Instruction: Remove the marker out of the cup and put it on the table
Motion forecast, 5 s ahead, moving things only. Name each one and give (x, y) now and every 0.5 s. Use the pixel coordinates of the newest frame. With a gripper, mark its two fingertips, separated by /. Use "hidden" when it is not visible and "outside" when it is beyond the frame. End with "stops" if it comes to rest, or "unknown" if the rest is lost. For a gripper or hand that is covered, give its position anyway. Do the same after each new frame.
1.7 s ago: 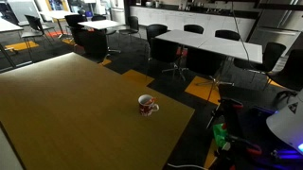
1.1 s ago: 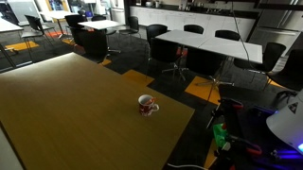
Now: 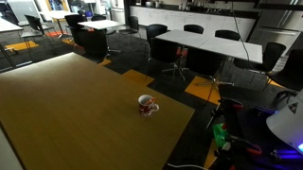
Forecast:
gripper: outside (167, 26)/(167, 30) (169, 42)/(167, 49) (170, 47)/(169, 54) (170, 53)/(169, 60) (164, 64)/(163, 72) (159, 73)/(159, 81) (157, 80)/(156, 88) (158, 86)/(157, 93) (159, 89)/(157, 96) (157, 92)/(155, 99)

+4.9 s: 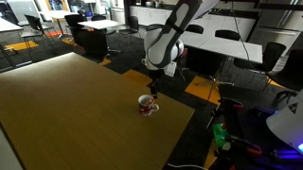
orange marker: (149, 103) (149, 103) (149, 103) (149, 103) (148, 101) (147, 98) (147, 95) (140, 92) (133, 89) (126, 95) (122, 104)
gripper: (158, 91)/(155, 98) (157, 94)/(155, 100) (154, 97)/(153, 100) (154, 97)/(153, 101) (154, 99)/(154, 100) (154, 98)/(153, 99) (154, 90)/(153, 91) (155, 79)/(155, 80) (144, 80)/(143, 81) (133, 90)/(132, 91) (130, 101)/(129, 103)

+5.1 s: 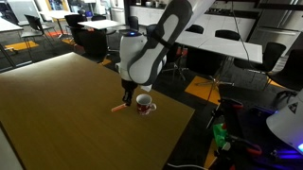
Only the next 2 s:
orange marker: (121, 107) (121, 111) (120, 115) stops
gripper: (129, 103)/(128, 105) (128, 108)/(127, 110) (128, 108)/(126, 115) (128, 99)/(124, 110) (129, 94)/(125, 105)

